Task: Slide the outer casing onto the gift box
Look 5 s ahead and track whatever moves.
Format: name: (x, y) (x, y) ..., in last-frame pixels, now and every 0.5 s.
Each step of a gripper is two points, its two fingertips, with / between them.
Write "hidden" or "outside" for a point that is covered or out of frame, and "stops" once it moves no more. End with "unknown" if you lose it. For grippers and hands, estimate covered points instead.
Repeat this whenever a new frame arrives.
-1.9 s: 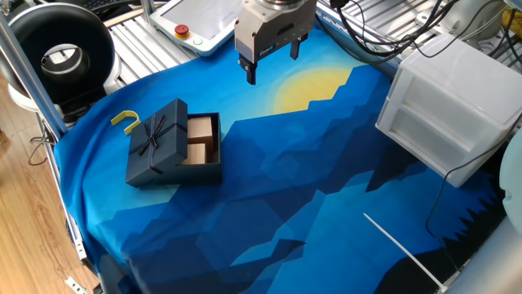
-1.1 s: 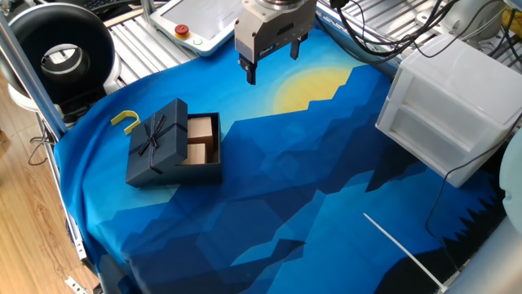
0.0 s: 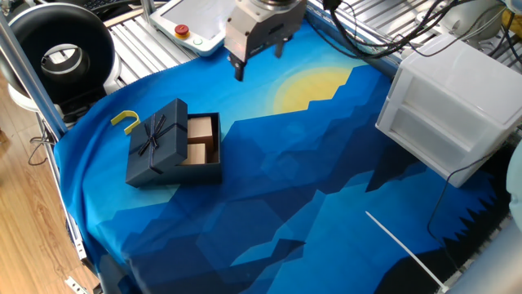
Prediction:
gripper: (257, 68)/(260, 67) (243, 64)/(246, 63) (243, 64)/(246, 63) (244, 65)/(247, 63) (244, 65)/(247, 64) (244, 65)/(246, 64) (244, 66)/(246, 64) (244, 66)/(246, 64) (245, 67)/(247, 65) (251, 72)/(253, 70) (261, 74)/(263, 72)

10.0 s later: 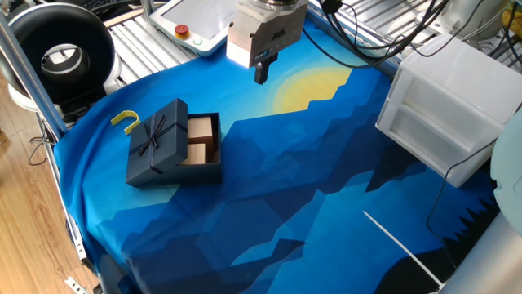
gripper: (258, 82)/(261, 81) (258, 83)/(261, 81) (259, 83)/(262, 82) (259, 84)/(262, 83) (259, 87)/(261, 85) (259, 92)/(261, 90) (243, 91)/(244, 89) (233, 94)/(234, 91) (238, 96)/(239, 94) (245, 100)/(247, 98) (247, 101)/(249, 99)

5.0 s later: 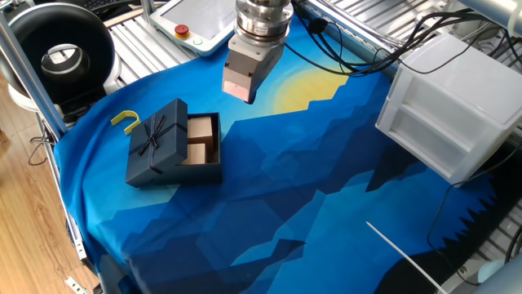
gripper: (247, 101)/(249, 99) (245, 103)/(247, 101) (245, 103)/(247, 101) (245, 104)/(247, 102) (246, 105)/(248, 103) (245, 106)/(247, 104) (252, 105)/(253, 103) (253, 105)/(254, 103) (233, 97)/(234, 95) (190, 96)/(191, 94) (178, 103)/(179, 101)

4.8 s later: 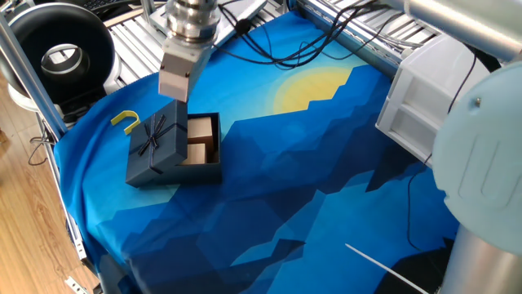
gripper: (180, 102)/(181, 100) (178, 102)/(179, 100) (184, 101)/(186, 98) (187, 99)/(188, 97) (190, 94)/(191, 92) (179, 90)/(181, 88) (180, 92)/(182, 90) (182, 94)/(184, 92) stops

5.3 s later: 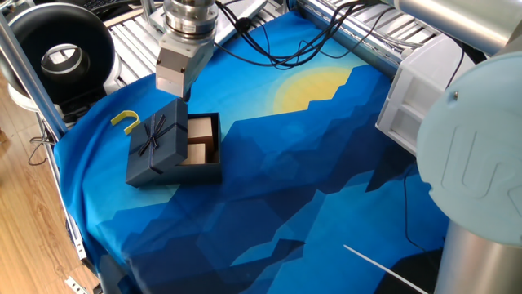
gripper: (182, 99)/(184, 97) (182, 101)/(183, 99) (180, 101)/(181, 99) (184, 102)/(185, 100) (183, 102)/(184, 100) (178, 102)/(180, 100) (188, 102)/(189, 100) (216, 101)/(217, 99) (194, 99)/(195, 96) (194, 98)/(195, 95) (185, 97)/(186, 95)

